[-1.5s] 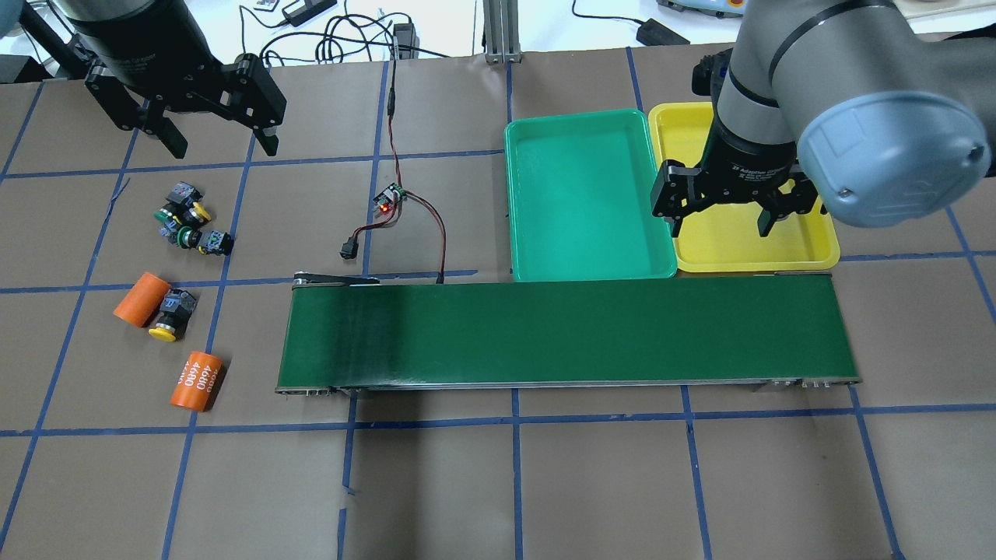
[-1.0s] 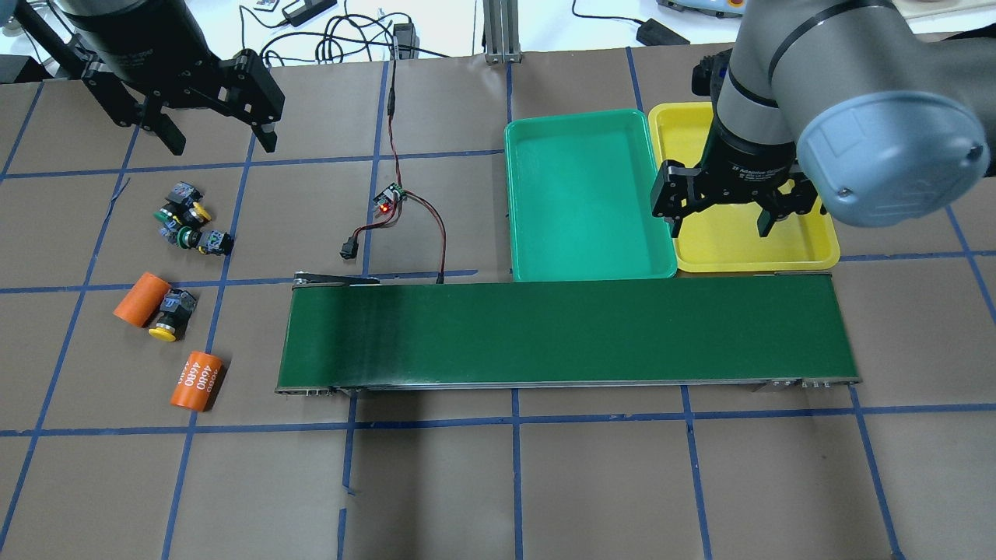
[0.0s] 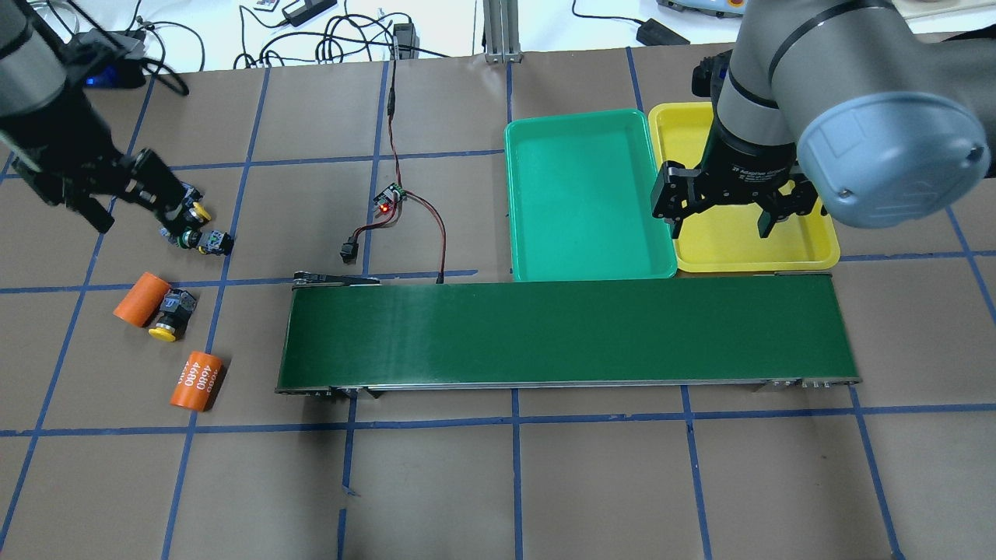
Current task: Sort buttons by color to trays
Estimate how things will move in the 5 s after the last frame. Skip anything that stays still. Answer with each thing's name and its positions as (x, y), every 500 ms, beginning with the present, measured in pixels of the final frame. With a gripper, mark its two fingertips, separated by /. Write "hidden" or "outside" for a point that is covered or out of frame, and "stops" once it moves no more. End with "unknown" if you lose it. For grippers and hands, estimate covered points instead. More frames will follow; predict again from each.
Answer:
orange cylinder with white print: (196, 381) (196, 381) (196, 381) (196, 381) (196, 381) (202, 367) (212, 343) (253, 325) (308, 324) (336, 336) (341, 325)
robot's left gripper: (112, 226)/(181, 229) (123, 293)/(178, 300) (142, 336)/(195, 350) (157, 358)/(208, 371) (171, 372)/(220, 385) (189, 380)/(220, 390) (187, 352)/(213, 361) (245, 320)/(267, 336) (302, 317)/(316, 341) (329, 328)/(341, 355) (281, 299)/(308, 340)

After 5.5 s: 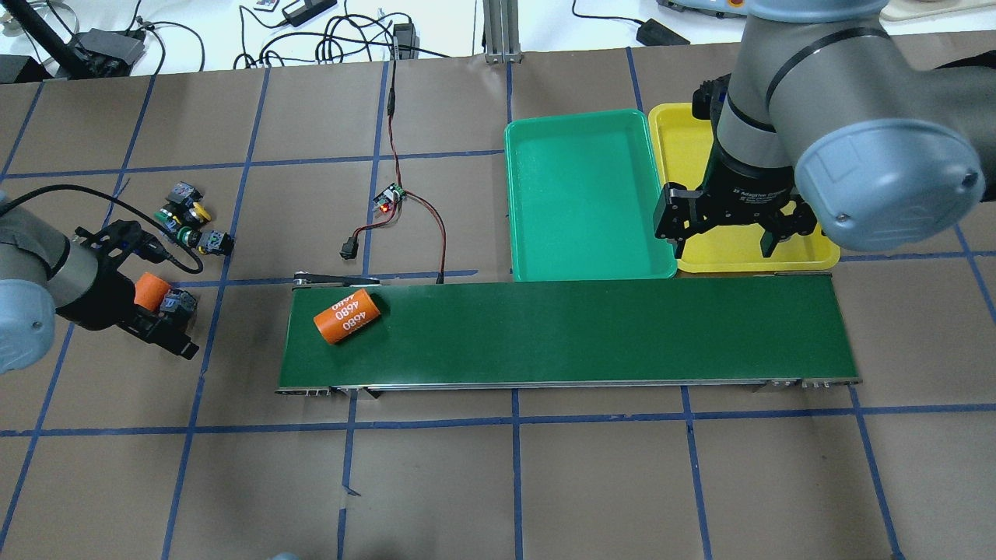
orange cylinder with white print: (346, 316) (368, 331) (387, 342) (396, 336) (402, 327) (415, 328) (429, 330) (440, 329) (452, 328) (464, 328) (477, 328)
yellow push button: (173, 314) (173, 314) (173, 314) (176, 312) (180, 308) (235, 313) (298, 320) (335, 337) (352, 338) (364, 338) (377, 338)
robot's left gripper: (158, 330)/(196, 351) (135, 326)/(175, 339) (144, 321)/(187, 327) (159, 317)/(197, 321) (172, 311)/(187, 313) (211, 303)/(228, 304) (288, 316)/(308, 314) (330, 334)/(351, 331) (277, 296)/(336, 289) (160, 266)/(213, 268) (109, 272)/(154, 281)

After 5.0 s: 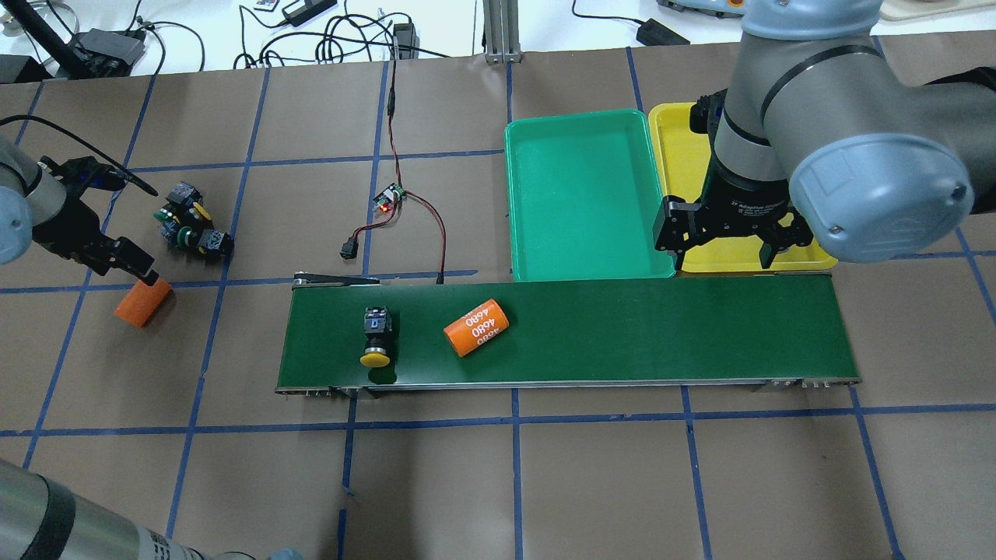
orange cylinder with white print: (476, 328) (487, 327) (501, 327) (514, 327) (526, 327) (538, 327) (551, 326) (564, 325) (577, 325) (590, 325) (602, 325)
plain orange cylinder: (143, 300) (143, 300) (147, 298) (211, 291) (289, 288) (338, 315) (354, 329) (368, 333) (381, 332) (394, 331) (406, 331)
yellow push button: (377, 338) (389, 338) (402, 336) (414, 336) (426, 336) (438, 336) (451, 336) (464, 336) (476, 335) (489, 335) (501, 334)
robot's left gripper: (109, 272)/(154, 280) (122, 287)/(160, 298) (139, 299)/(162, 307) (166, 282)/(186, 292) (289, 282)/(302, 303) (337, 310)/(348, 335) (322, 288)/(347, 334) (248, 265)/(283, 294) (170, 253)/(212, 263) (151, 248)/(197, 255) (161, 249)/(205, 257)

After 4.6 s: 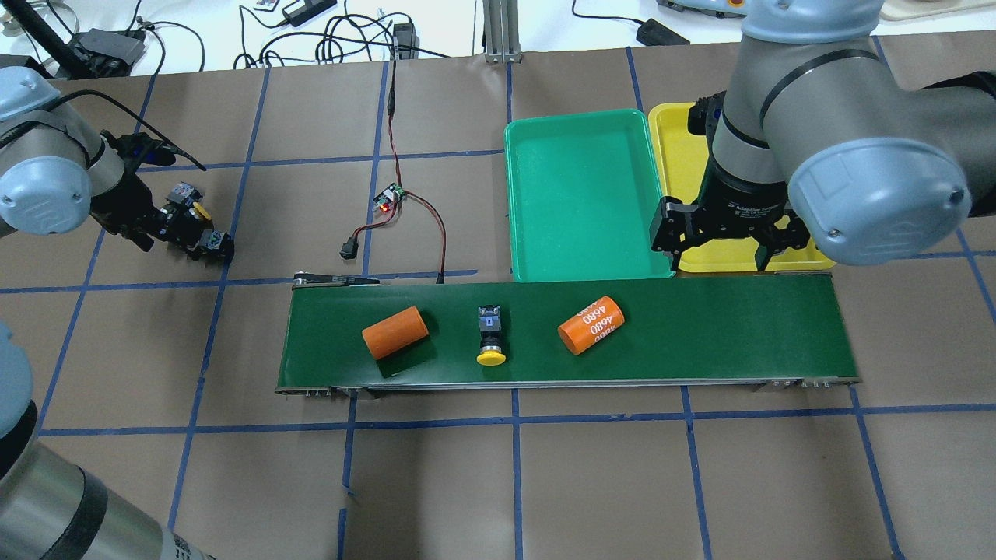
orange cylinder with white print: (591, 325) (603, 325) (615, 324) (627, 324) (638, 324) (650, 324) (662, 324) (673, 322) (686, 322) (699, 322) (710, 322)
plain orange cylinder: (395, 331) (407, 331) (419, 331) (430, 331) (441, 331) (453, 329) (463, 328) (476, 328) (487, 328) (500, 328) (511, 328)
yellow push button: (490, 334) (502, 334) (514, 334) (526, 334) (537, 334) (549, 334) (561, 333) (572, 333) (585, 333) (598, 333) (609, 330)
green push button: (205, 241) (205, 241) (205, 241) (205, 241) (207, 241) (206, 236) (203, 228) (237, 246) (303, 301) (338, 331) (362, 338)
robot's left gripper: (152, 248)/(198, 255) (162, 249)/(206, 257) (174, 251)/(217, 259) (180, 252)/(222, 259) (186, 249)/(228, 256) (192, 248)/(232, 253) (196, 242)/(232, 246) (231, 268)/(272, 267) (290, 323)/(334, 319) (324, 346)/(372, 340) (290, 300)/(346, 288)
robot's right gripper: (675, 264)/(754, 264) (676, 264)/(754, 265) (676, 265)/(755, 265) (675, 263)/(754, 263) (675, 261)/(753, 261) (655, 254)/(732, 258) (582, 253)/(652, 254) (570, 259)/(638, 254) (566, 276)/(629, 271) (570, 300)/(631, 296) (588, 324)/(638, 321)

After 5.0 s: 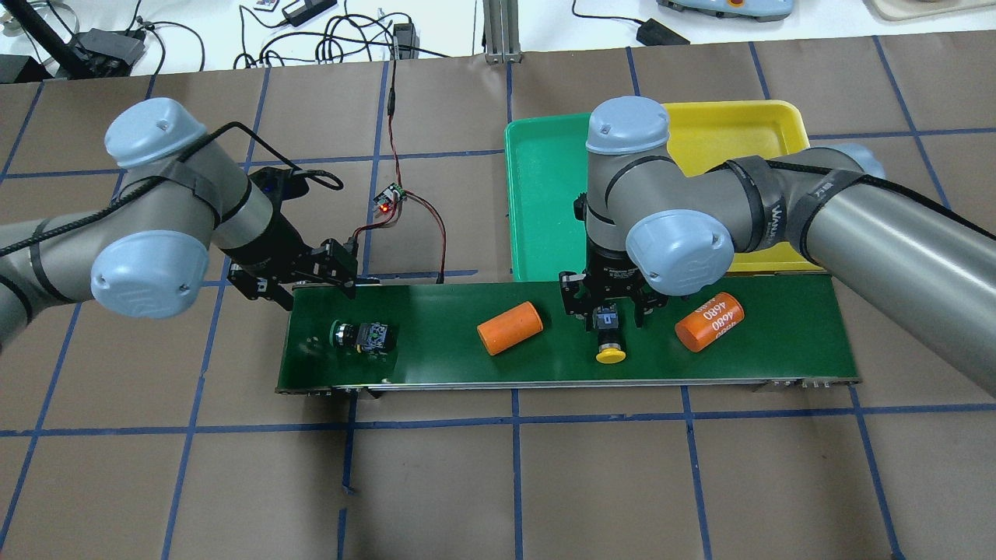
orange cylinder with white print: (710, 322) (721, 321) (732, 321) (744, 320) (757, 320) (770, 319) (783, 319) (796, 318) (811, 317) (824, 317) (837, 316)
plain orange cylinder: (510, 328) (521, 328) (532, 327) (543, 327) (555, 327) (567, 326) (580, 325) (594, 325) (608, 325) (620, 325) (633, 324)
yellow push button: (608, 333) (618, 277) (627, 220) (675, 168) (719, 144) (708, 152) stops
green push button: (361, 338) (372, 337) (384, 336) (395, 336) (406, 335) (418, 334) (431, 334) (444, 334) (457, 334) (469, 334) (482, 333)
robot's left gripper: (294, 304)/(350, 292) (202, 236)/(258, 222) (159, 211)/(210, 196) (157, 220)/(206, 203) (161, 230)/(210, 211) (161, 228)/(209, 210) (156, 217)/(204, 198) (161, 228)/(209, 209) stops
robot's right gripper: (586, 324)/(639, 320) (607, 317)/(629, 316) (608, 239)/(629, 238) (679, 149)/(699, 147) (715, 127)/(737, 125) (708, 109)/(771, 101) (652, 106)/(719, 92) (638, 134)/(705, 119) (636, 150)/(704, 136) (617, 176)/(683, 166) (603, 187)/(670, 183)

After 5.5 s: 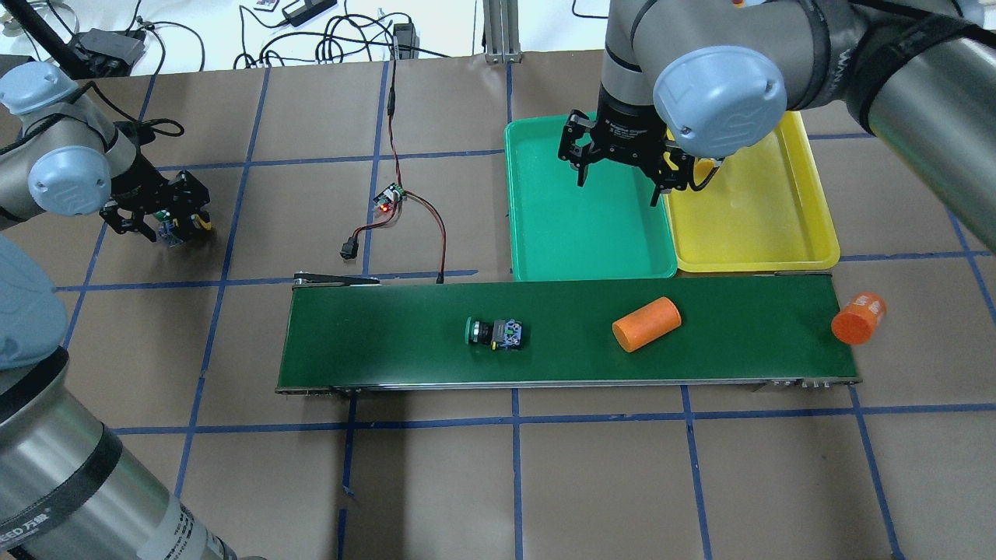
orange cylinder with white print: (859, 319) (891, 300) (901, 289) (898, 284) (895, 280) hidden hidden hidden hidden hidden (896, 282)
plain orange cylinder: (646, 324) (659, 324) (673, 323) (686, 323) (697, 322) hidden hidden hidden (753, 320) (764, 320) (775, 319)
green push button: (495, 333) (507, 333) (520, 332) (533, 332) (546, 331) (559, 331) (571, 331) (576, 330) (580, 315) (580, 259) (579, 207)
yellow push button: (185, 226) (184, 221) (227, 244) (298, 283) (361, 321) (373, 341) (387, 336) (400, 336) (412, 336) (424, 336) (434, 336)
robot's left gripper: (157, 237)/(205, 219) (165, 232)/(204, 219) (203, 229)/(246, 219) (309, 279)/(356, 280) (340, 323)/(387, 326) (319, 304)/(380, 302) (226, 243)/(286, 229) (168, 206)/(220, 197) (150, 181)/(195, 180) (161, 202)/(202, 203) (176, 211)/(206, 212)
robot's right gripper: (586, 183)/(651, 202) (573, 203)/(622, 241) (573, 205)/(612, 250) (568, 238)/(601, 285) (566, 267)/(598, 319) (570, 297)/(600, 350) (570, 301)/(600, 353) (572, 310)/(598, 355) (577, 316)/(593, 338) (578, 258)/(594, 280) (574, 196)/(589, 215)

